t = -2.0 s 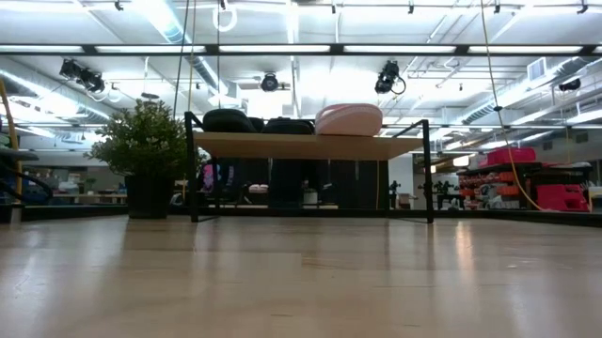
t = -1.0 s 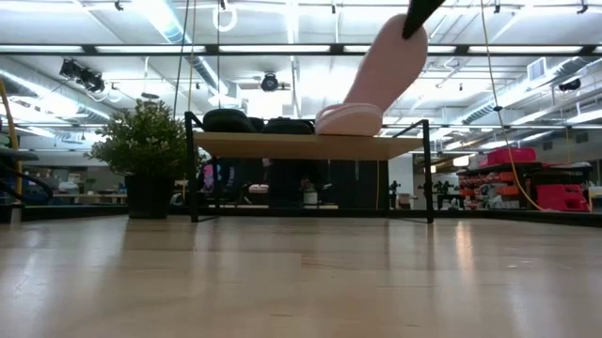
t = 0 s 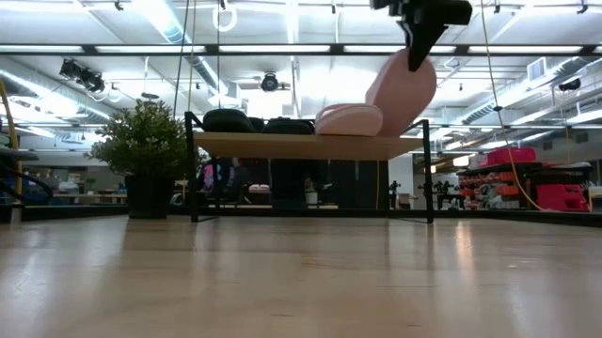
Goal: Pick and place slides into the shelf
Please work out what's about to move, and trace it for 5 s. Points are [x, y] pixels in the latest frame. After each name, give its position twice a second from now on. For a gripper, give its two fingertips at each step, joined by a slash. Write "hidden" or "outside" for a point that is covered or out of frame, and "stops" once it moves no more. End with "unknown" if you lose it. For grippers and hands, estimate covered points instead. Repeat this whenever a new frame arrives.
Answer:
robot's right gripper: [415, 69]/[413, 68] [411, 89]/[409, 88] [415, 87]/[413, 87] [419, 92]/[416, 92] [413, 96]/[411, 95] [411, 98]/[409, 98] [411, 99]/[409, 100] [413, 100]/[410, 101] [421, 96]/[418, 96] [417, 86]/[414, 87] [418, 87]/[412, 90]

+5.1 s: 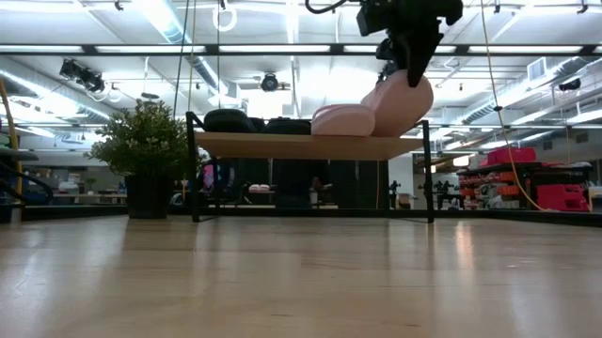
pink slide sandal: [395, 105] [396, 105] [393, 106] [393, 109] [392, 115] [389, 120] stops
robot's left gripper: outside outside outside outside outside outside outside outside outside outside [226, 13]/[226, 13]
robot's right gripper: [416, 87]/[409, 91] [410, 84]/[399, 92] [393, 87]/[388, 92] [378, 85]/[377, 87] [393, 107]/[392, 110] [372, 95]/[371, 101] [379, 85]/[377, 91] [397, 68]/[397, 69] [406, 68]/[406, 68] [393, 64]/[393, 64] [407, 69]/[407, 69]

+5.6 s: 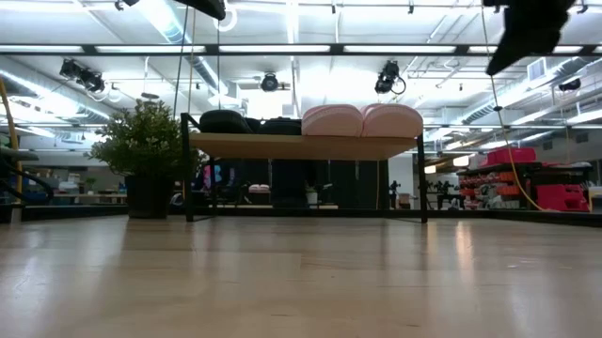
robot's left gripper: [225, 18]/[225, 18] [217, 11]/[217, 11] [265, 6]/[265, 6] [248, 62]/[248, 62] [200, 49]/[200, 49] [175, 41]/[175, 41] [158, 40]/[158, 40] [154, 49]/[154, 49] [154, 63]/[154, 63] [151, 80]/[151, 80] [153, 78]/[150, 74]
robot's right gripper: [487, 74]/[487, 74] [507, 68]/[507, 68] [497, 73]/[497, 73] [471, 68]/[471, 68] [460, 73]/[460, 73] [458, 75]/[458, 75] stops

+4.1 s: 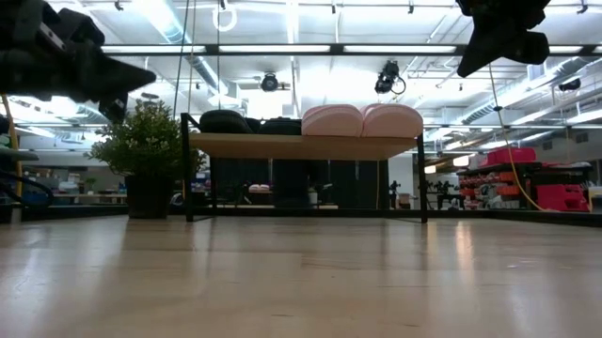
robot's right gripper: [460, 75]/[460, 75] [460, 75]/[460, 75] [446, 77]/[446, 77] [451, 61]/[451, 61] [471, 47]/[471, 47] [477, 51]/[477, 51] [475, 72]/[475, 72] [479, 84]/[479, 84] stops

